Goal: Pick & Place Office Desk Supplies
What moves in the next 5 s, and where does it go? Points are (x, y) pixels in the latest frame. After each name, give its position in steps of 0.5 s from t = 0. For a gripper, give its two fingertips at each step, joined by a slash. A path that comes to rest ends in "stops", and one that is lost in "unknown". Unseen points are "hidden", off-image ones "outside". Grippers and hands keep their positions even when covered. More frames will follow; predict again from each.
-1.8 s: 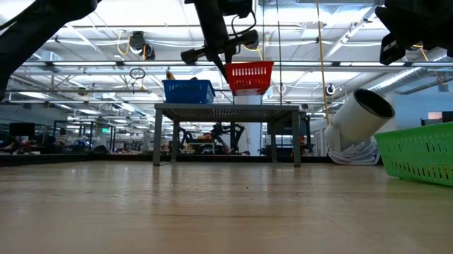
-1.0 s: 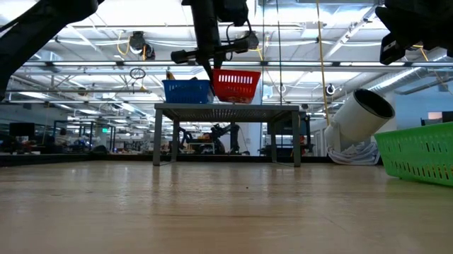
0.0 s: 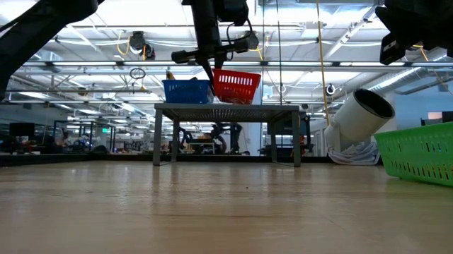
robot's left gripper: (215, 89)/(217, 88) (215, 89)/(217, 88) (217, 88)/(222, 87) (214, 89)/(225, 86) (215, 89)/(226, 86) (211, 81)/(223, 78) (223, 61)/(234, 56) (228, 14)/(234, 4) outside outside (95, 14)/(80, 1)

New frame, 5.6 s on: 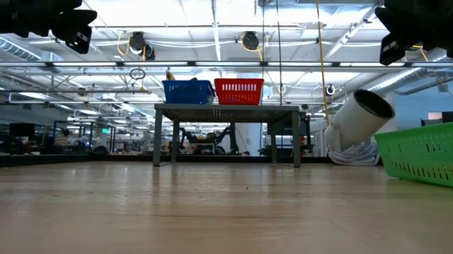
robot's right gripper: (391, 12)/(383, 18) (391, 6)/(384, 13) (379, 20)/(373, 26) outside/(340, 3) outside outside outside outside outside outside outside

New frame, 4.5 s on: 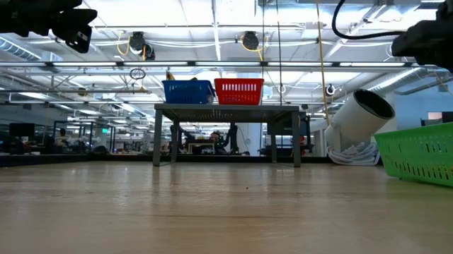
green plastic basket: (423, 154) (423, 154) (421, 155) (419, 143) (418, 132) (398, 98) (368, 48) (340, 37) (311, 58) (294, 76) (285, 87)
robot's right gripper: outside outside outside outside outside (450, 93)/(450, 93) (373, 46)/(373, 46) (339, 44)/(339, 44) (320, 61)/(320, 61) (302, 82)/(302, 82) (294, 92)/(294, 92)

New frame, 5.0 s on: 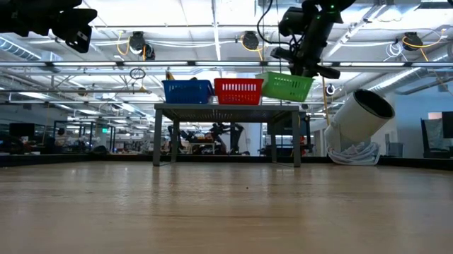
robot's right gripper: (294, 92)/(294, 92) (287, 94)/(287, 94) (287, 94)/(287, 94) (286, 94)/(288, 94) (285, 93)/(290, 95) (286, 88)/(291, 90) (287, 87)/(294, 90) (288, 84)/(296, 87) (275, 37)/(280, 41) outside outside

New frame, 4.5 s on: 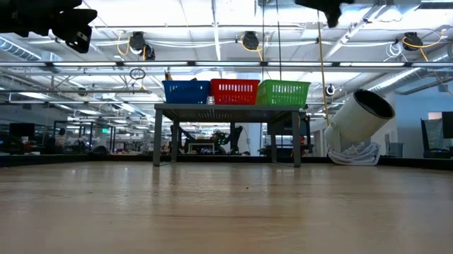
robot's left gripper: (96, 13)/(80, 0) (96, 13)/(80, 0) (96, 13)/(80, 0) (96, 13)/(80, 0) (96, 13)/(80, 0) (96, 13)/(80, 0) (93, 0)/outside (101, 29)/(90, 20) (106, 26)/(97, 18) stops
robot's right gripper: outside outside (371, 18)/(361, 28) (371, 23)/(360, 32) stops

